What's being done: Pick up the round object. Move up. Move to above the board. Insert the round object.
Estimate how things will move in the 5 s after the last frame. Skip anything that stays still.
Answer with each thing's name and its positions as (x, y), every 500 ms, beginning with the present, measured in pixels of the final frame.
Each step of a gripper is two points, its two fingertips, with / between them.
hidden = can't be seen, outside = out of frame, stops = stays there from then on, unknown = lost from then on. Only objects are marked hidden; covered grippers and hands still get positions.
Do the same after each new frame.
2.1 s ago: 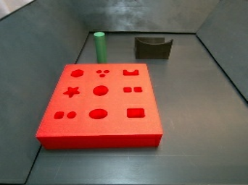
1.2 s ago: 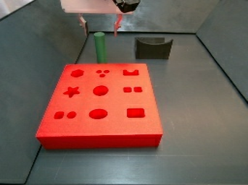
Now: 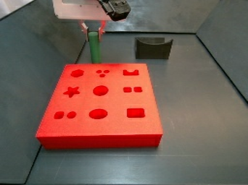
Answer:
green cylinder: (95, 48) (96, 45) (95, 35) (86, 20) (76, 8) (76, 3) (83, 2) (103, 2) (115, 3) (115, 7) (125, 26)
gripper: (101, 41)/(90, 41) (101, 39)/(90, 39) (102, 29)/(90, 29) (94, 13)/(82, 13) outside outside outside outside outside outside (139, 9)/(116, 9)

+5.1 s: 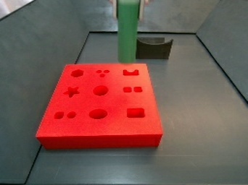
green cylinder: (127, 31) (124, 53) (117, 60) (112, 63) (109, 65) (105, 68) (104, 69) (103, 70) (102, 72) (101, 76) (100, 82)
gripper: (141, 17)/(118, 16) (139, 45)/(119, 44) (128, 52)/(109, 50) (124, 56)/(105, 54) (121, 57)/(102, 55) (117, 60)/(99, 58) (115, 61)/(97, 59) (114, 62)/(96, 60) (114, 63)/(96, 60) (112, 69)/(95, 66) (110, 76)/(93, 74)

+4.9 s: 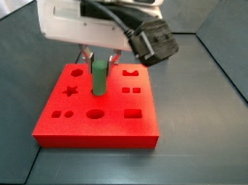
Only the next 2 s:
green cylinder: (100, 81) (99, 83) (99, 86) (98, 88) (98, 88)
gripper: (110, 75)/(93, 72) (109, 78)/(93, 76) (110, 78)/(93, 76) (107, 82)/(91, 82) (107, 82)/(91, 82)

